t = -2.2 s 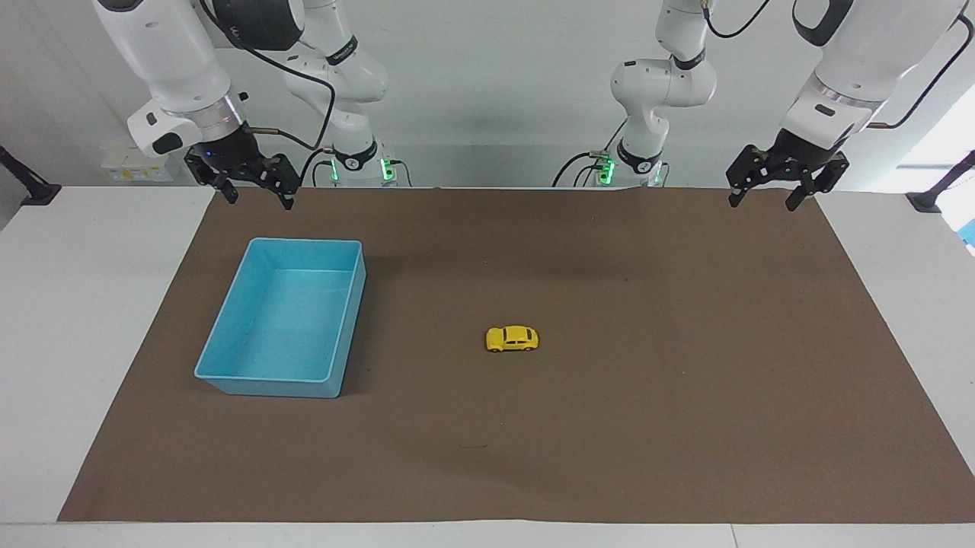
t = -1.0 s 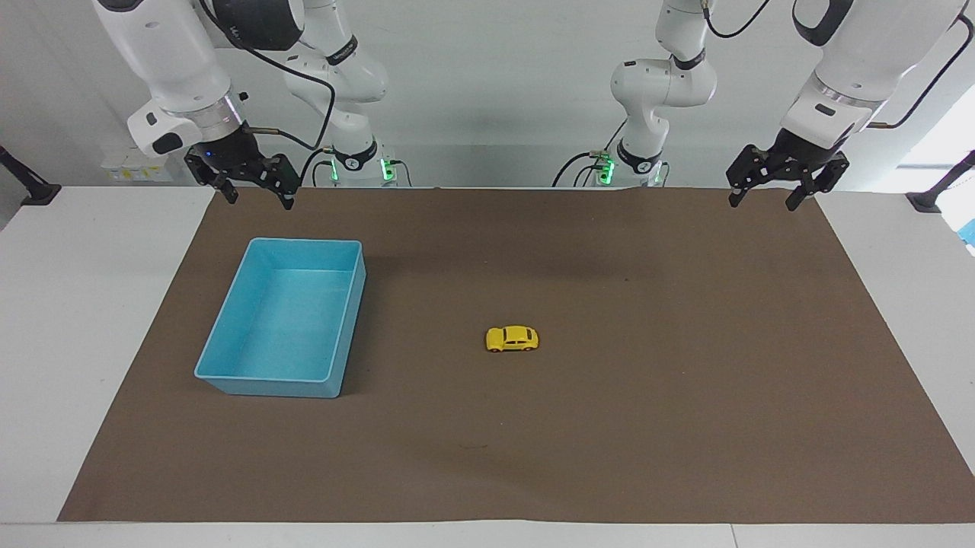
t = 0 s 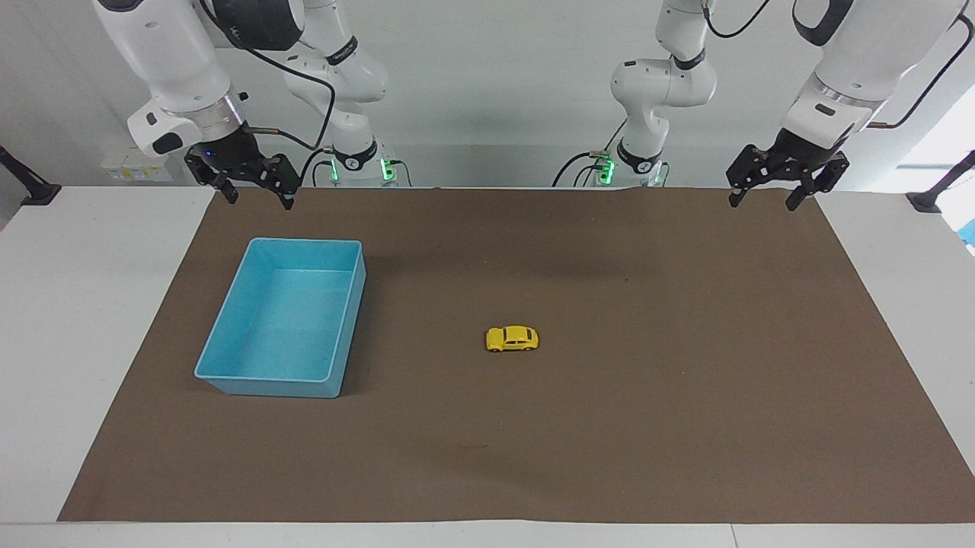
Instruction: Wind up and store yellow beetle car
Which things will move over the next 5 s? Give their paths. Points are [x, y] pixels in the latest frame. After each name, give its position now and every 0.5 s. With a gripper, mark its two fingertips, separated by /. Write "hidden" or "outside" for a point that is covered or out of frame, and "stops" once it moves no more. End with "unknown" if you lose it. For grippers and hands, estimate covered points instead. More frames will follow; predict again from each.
robot's left gripper: [737, 203]/[790, 205] [737, 203]/[790, 205] [737, 203]/[790, 205] [737, 203]/[790, 205] [737, 203]/[790, 205] [736, 201]/[789, 204] [736, 202]/[788, 203] [740, 207]/[785, 198] [741, 216]/[772, 193] [713, 241]/[730, 211] [696, 260]/[695, 224]

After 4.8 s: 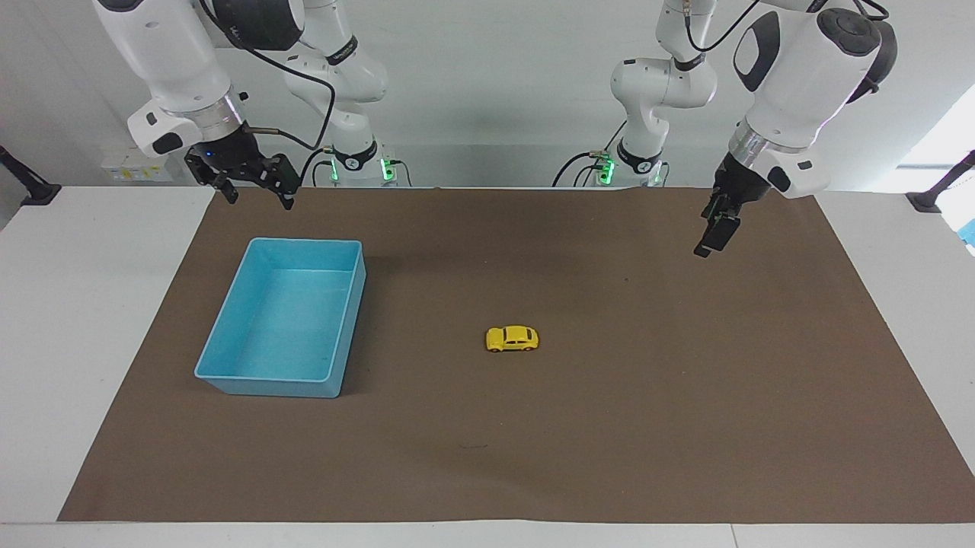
yellow beetle toy car: [512, 338] [512, 338] [512, 338] [512, 338] [512, 338] [512, 338] [511, 339] [516, 341] [538, 343] [570, 346] [581, 347]
robot's left gripper: [703, 253]/[709, 219] [671, 277]/[663, 240] [609, 313]/[595, 276] [556, 332]/[541, 296] [524, 348]/[513, 313] [522, 353]/[512, 318] [515, 347]/[512, 332] [517, 348]/[514, 332] [544, 351]/[539, 335] [578, 353]/[573, 338] [589, 355]/[585, 339]

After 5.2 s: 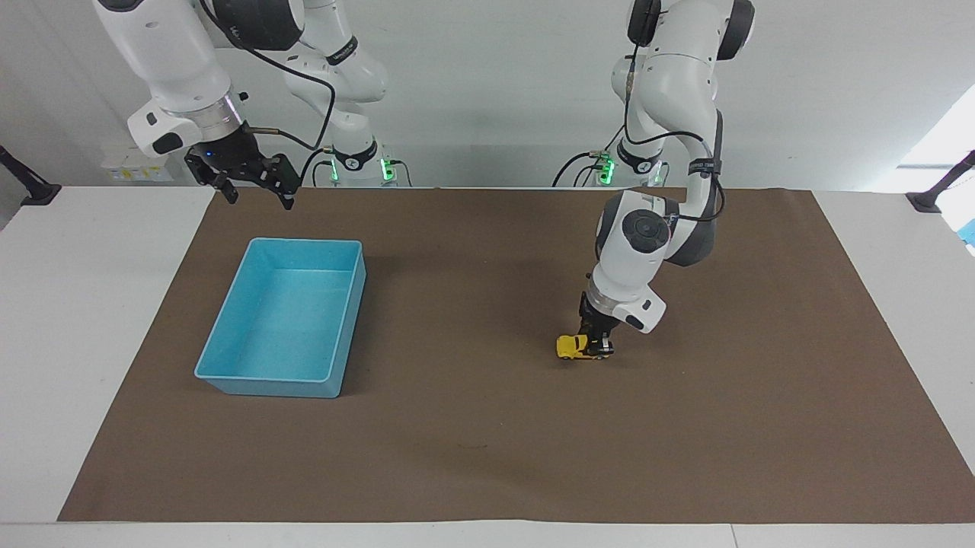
yellow beetle toy car: [582, 347] [504, 344] [406, 341] [376, 341] stops
robot's left gripper: [589, 355]/[585, 339] [608, 372]/[596, 335] [619, 368]/[605, 330] [619, 368]/[605, 330] [621, 366]/[607, 328] [644, 356]/[626, 317] [692, 326]/[676, 287] [743, 297]/[733, 257] [774, 272]/[778, 240] [766, 246]/[798, 227] [760, 232]/[807, 225]
robot's right gripper: [235, 199]/[287, 205] [235, 199]/[287, 205] [235, 199]/[287, 205] [235, 199]/[287, 205] [235, 199]/[287, 205] [235, 199]/[287, 205] [243, 203]/[295, 208] [282, 219]/[330, 230] [306, 232]/[348, 251] [332, 242]/[364, 269] [353, 259]/[372, 293]

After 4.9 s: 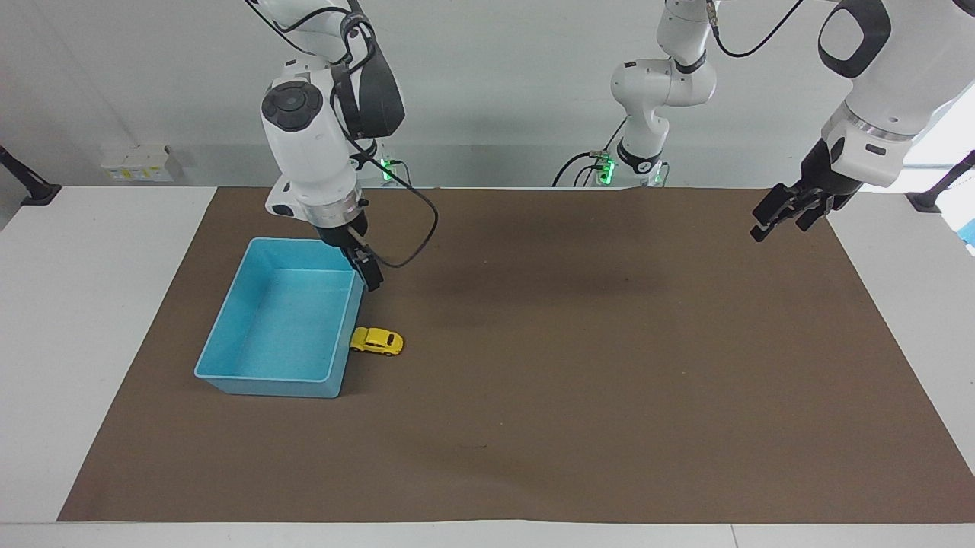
yellow beetle toy car: [376, 341] [376, 341] [376, 341] [376, 341] [376, 341] [376, 341] [376, 341] [377, 339] [380, 335] [394, 332] [403, 319]
robot's left gripper: [760, 236]/[803, 226] [755, 224]/[808, 224] [730, 222]/[783, 225] [732, 215]/[787, 219] [733, 210]/[788, 213] [733, 211]/[787, 214] [739, 211]/[793, 214] stops
robot's right gripper: [349, 255]/[372, 287] [361, 264]/[372, 301] [364, 267]/[362, 305] [361, 285]/[358, 324] [374, 299]/[371, 337] [386, 310]/[383, 347] [383, 314]/[380, 349] [379, 320]/[376, 350] [382, 327]/[380, 344] [394, 325]/[394, 342] [407, 313]/[409, 330]

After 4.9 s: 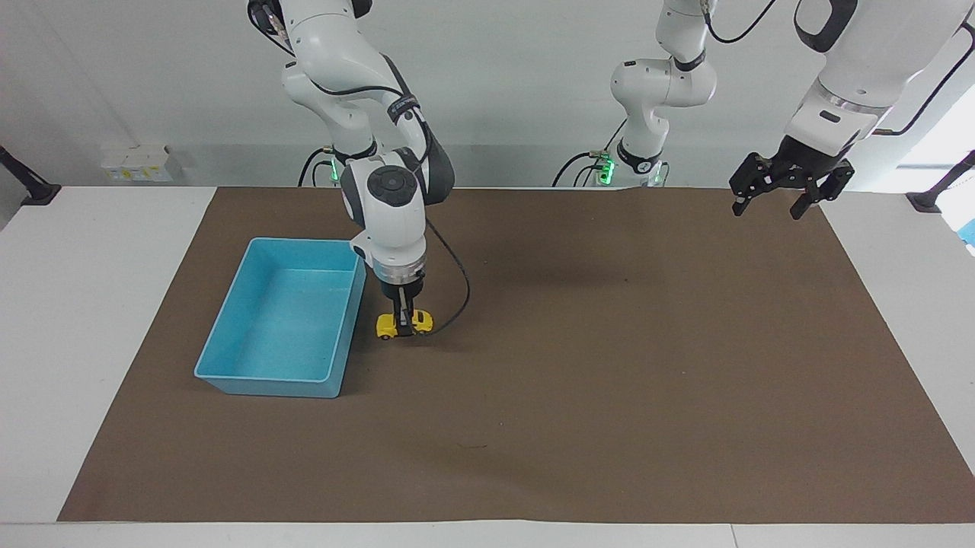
yellow beetle toy car: [404, 324] [399, 305] [382, 288] [350, 288] [310, 293] [272, 294] [277, 294] [286, 305] [288, 309] [296, 311] [299, 312]
robot's right gripper: [405, 316]/[405, 334] [398, 297]/[403, 314] [380, 279]/[390, 295] [347, 278]/[362, 291] [304, 284]/[322, 293] [266, 284]/[286, 291] [272, 286]/[293, 289] [280, 300]/[300, 302] [280, 304]/[300, 305] [287, 306]/[307, 306] [292, 307]/[311, 307]

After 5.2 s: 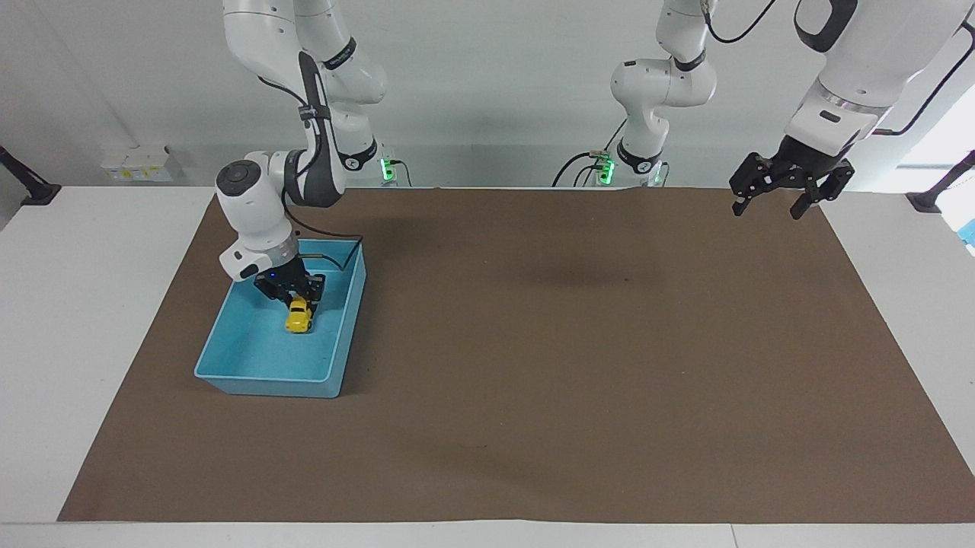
robot's right gripper: [293, 308]/[312, 309] [281, 308]/[320, 309] [265, 303]/[309, 304] [269, 287]/[314, 290] [254, 244]/[303, 248] [273, 219]/[322, 224] [261, 195]/[312, 199] [253, 188]/[306, 192] [248, 200]/[302, 202] stops

